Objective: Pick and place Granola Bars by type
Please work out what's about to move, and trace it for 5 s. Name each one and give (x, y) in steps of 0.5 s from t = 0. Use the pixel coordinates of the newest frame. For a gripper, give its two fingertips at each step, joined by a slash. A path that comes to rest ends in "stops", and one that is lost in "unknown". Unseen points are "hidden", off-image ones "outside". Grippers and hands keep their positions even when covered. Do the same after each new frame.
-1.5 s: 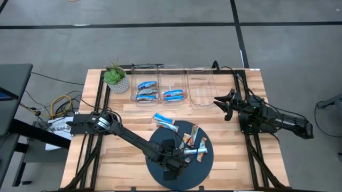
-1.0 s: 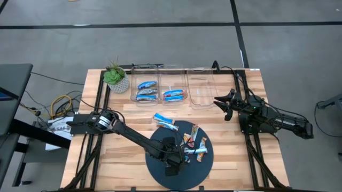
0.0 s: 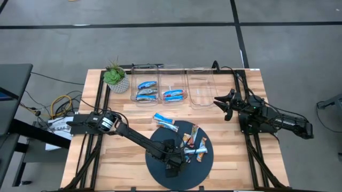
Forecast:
brown and light-blue granola bar: (184, 158) (185, 158) (185, 158) (192, 157) (207, 154) hidden hidden hidden hidden hidden hidden
robot's left gripper: (175, 156)/(176, 164) (175, 159)/(175, 162) (175, 160)/(175, 162) (185, 163)/(185, 165) (201, 154)/(201, 156) (203, 142)/(203, 144) (199, 139)/(199, 139) (186, 137)/(186, 138) (182, 134)/(181, 141) stops

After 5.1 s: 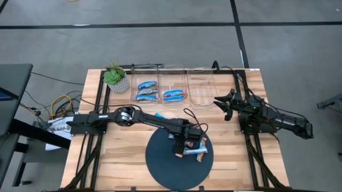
brown and light-blue granola bar: hidden hidden hidden hidden hidden (182, 76) hidden hidden hidden hidden (172, 83)
robot's left gripper: (182, 136)/(181, 142) (182, 139)/(182, 140) (188, 130)/(188, 131) (189, 112)/(189, 112) (184, 86)/(184, 86) (178, 73)/(178, 73) (175, 77)/(175, 77) (172, 84)/(172, 84) (175, 84)/(175, 84) stops

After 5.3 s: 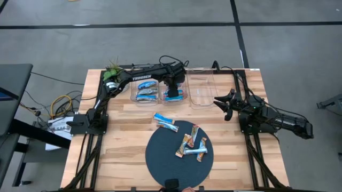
robot's left gripper: (174, 83)/(175, 87) (173, 81)/(174, 87) (173, 80)/(174, 87) (176, 82)/(177, 89) (183, 83)/(185, 91) (186, 98)/(191, 104) (185, 119)/(193, 123) (190, 133)/(196, 136) (192, 136)/(197, 139) stops

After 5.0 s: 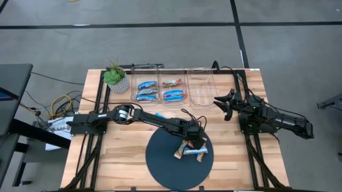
robot's left gripper: (193, 137)/(197, 140) (194, 139)/(196, 140) (199, 135)/(200, 136) (194, 129)/(195, 130) (187, 120)/(188, 121) (183, 108)/(184, 109) (175, 95)/(176, 96) (170, 83)/(170, 84) (171, 84)/(171, 85) (170, 84)/(170, 85) (171, 88)/(171, 89)

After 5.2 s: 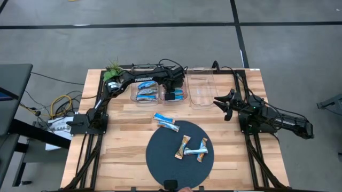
robot's left gripper: (172, 88)/(172, 89) (172, 82)/(172, 87) (179, 79)/(180, 84) (195, 96)/(197, 101) (194, 109)/(194, 114) (171, 118)/(170, 124) (164, 115)/(162, 120) (163, 116)/(161, 120) (160, 115)/(158, 119) (158, 116)/(157, 120) (159, 117)/(158, 120)

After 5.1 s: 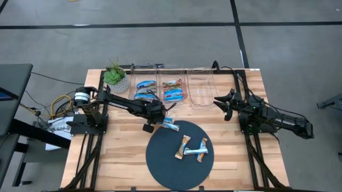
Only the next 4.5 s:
blue granola bar: (164, 119) (170, 117) (181, 112) (191, 102) (196, 91) stops
robot's left gripper: (159, 117)/(158, 119) (165, 116)/(165, 117) (176, 115)/(176, 116) (188, 106)/(188, 108) (194, 97)/(194, 98) (195, 97)/(196, 98) (195, 97)/(196, 98) (195, 97)/(196, 98) (194, 97)/(195, 98) (190, 93)/(193, 98)
robot's right gripper: (213, 102)/(214, 98) (213, 102)/(214, 98) (213, 102)/(214, 98) (215, 98)/(215, 97) (219, 94)/(217, 93) (211, 93)/(210, 89) (198, 93)/(198, 88) (195, 92)/(195, 88) (195, 91)/(195, 90) (195, 89)/(195, 88)

